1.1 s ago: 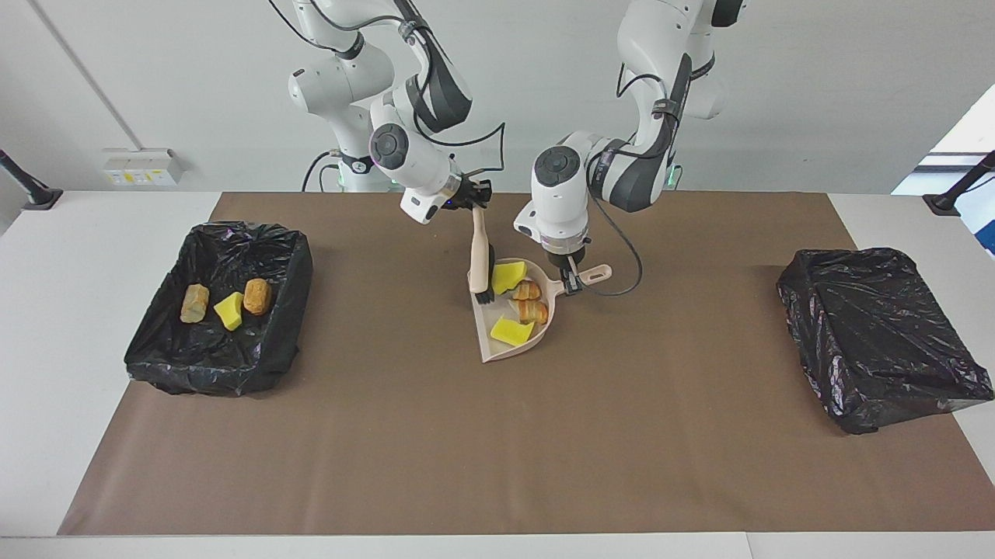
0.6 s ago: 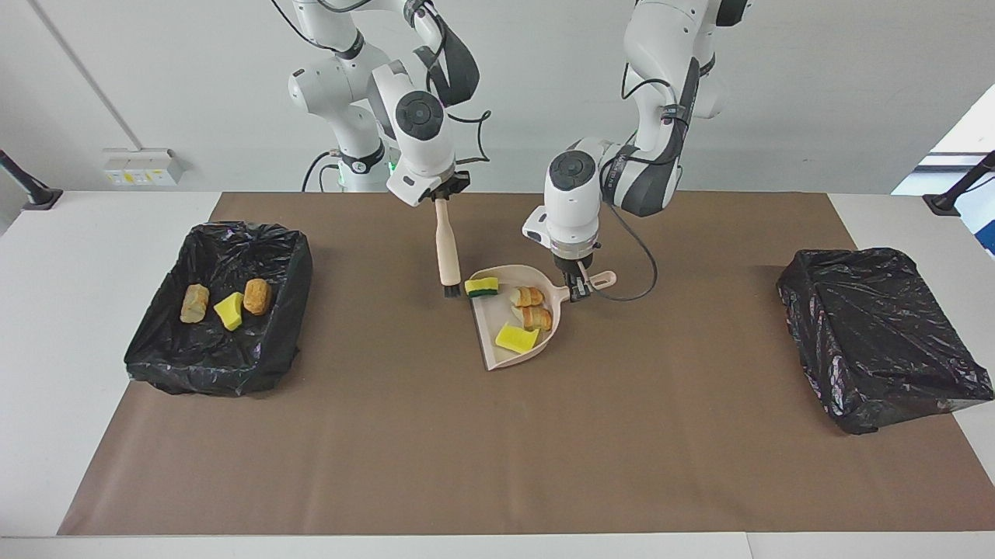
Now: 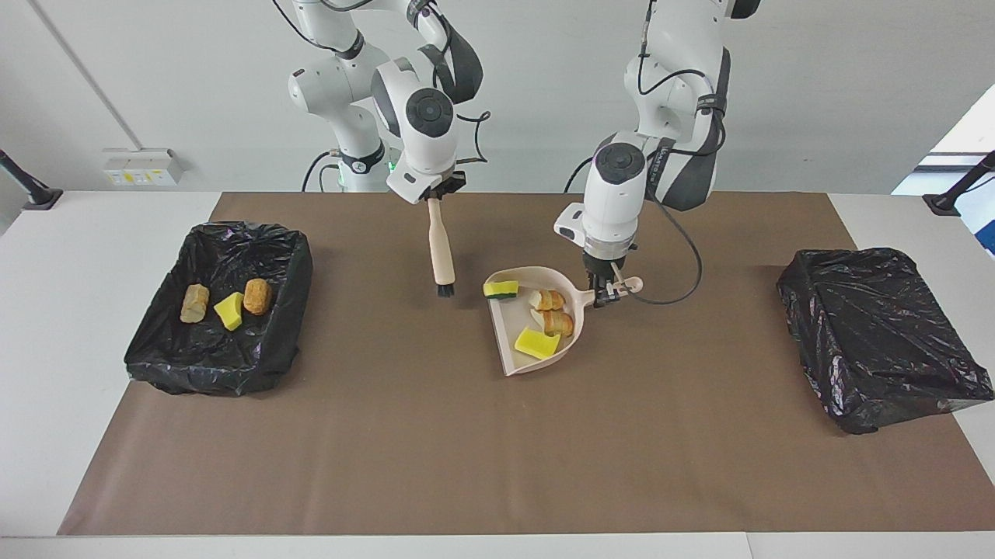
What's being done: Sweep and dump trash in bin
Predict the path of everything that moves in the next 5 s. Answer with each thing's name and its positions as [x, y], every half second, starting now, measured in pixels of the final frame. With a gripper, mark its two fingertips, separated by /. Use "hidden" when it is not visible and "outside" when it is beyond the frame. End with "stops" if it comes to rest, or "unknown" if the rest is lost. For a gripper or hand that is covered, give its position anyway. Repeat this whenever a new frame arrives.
wooden-handled brush: [440, 245] [457, 227] [480, 225] [488, 228] stops
pink dustpan: [539, 317] [623, 302] [736, 286] [862, 274] [932, 288] [952, 280] [964, 266] [955, 250] [834, 296] [689, 343] [586, 368]
yellow and green sponge: [501, 289] [580, 284] [692, 268] [814, 257] [877, 276] [860, 285] stops
yellow sponge: [536, 343] [620, 329] [745, 314] [878, 300] [948, 313] [919, 318] [906, 332] stops
small croissant: [547, 300] [626, 283] [737, 268] [860, 255] [935, 266] [897, 275] stops
large croissant: [554, 321] [634, 306] [748, 289] [874, 276] [956, 288] [919, 293] [911, 309] stops
robot's left gripper: [592, 294]/[597, 306] [681, 278]/[687, 290] [800, 262]/[809, 275] [927, 244]/[940, 256] outside outside outside outside [909, 263]/[917, 278] [740, 301]/[751, 313] [613, 308]/[626, 314]
robot's right gripper: [427, 198]/[438, 197] [458, 177]/[469, 178] [476, 182]/[486, 182] [484, 189]/[494, 189] [486, 190]/[496, 190] [481, 193]/[495, 193] [475, 195]/[512, 194] [439, 184]/[480, 183] [367, 176]/[412, 175] [279, 179]/[328, 177] [240, 192]/[291, 192]

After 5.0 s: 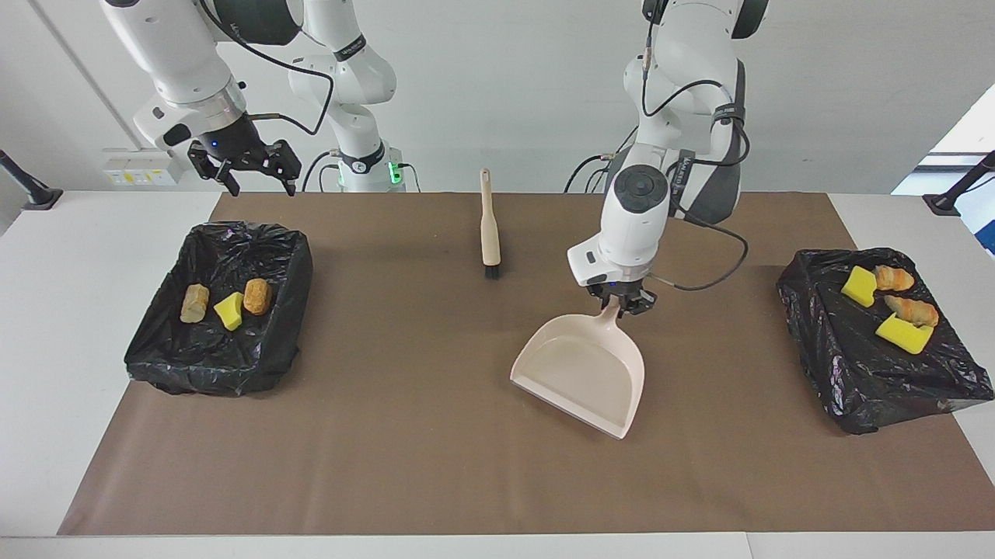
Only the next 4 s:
pink dustpan: [581, 370] [531, 377] [512, 380] [498, 379] stops
robot's left gripper: [609, 308]/[622, 314] [530, 319]/[544, 321] [507, 322]/[521, 323] [490, 322]/[505, 322] [472, 315]/[510, 317] [533, 295]/[579, 297] [647, 258]/[696, 262] [710, 195]/[765, 202] [758, 171]/[815, 176]
robot's right gripper: [239, 193]/[291, 193] [217, 194]/[272, 196] [204, 196]/[259, 198] [206, 193]/[261, 196] [200, 176]/[256, 179] stops

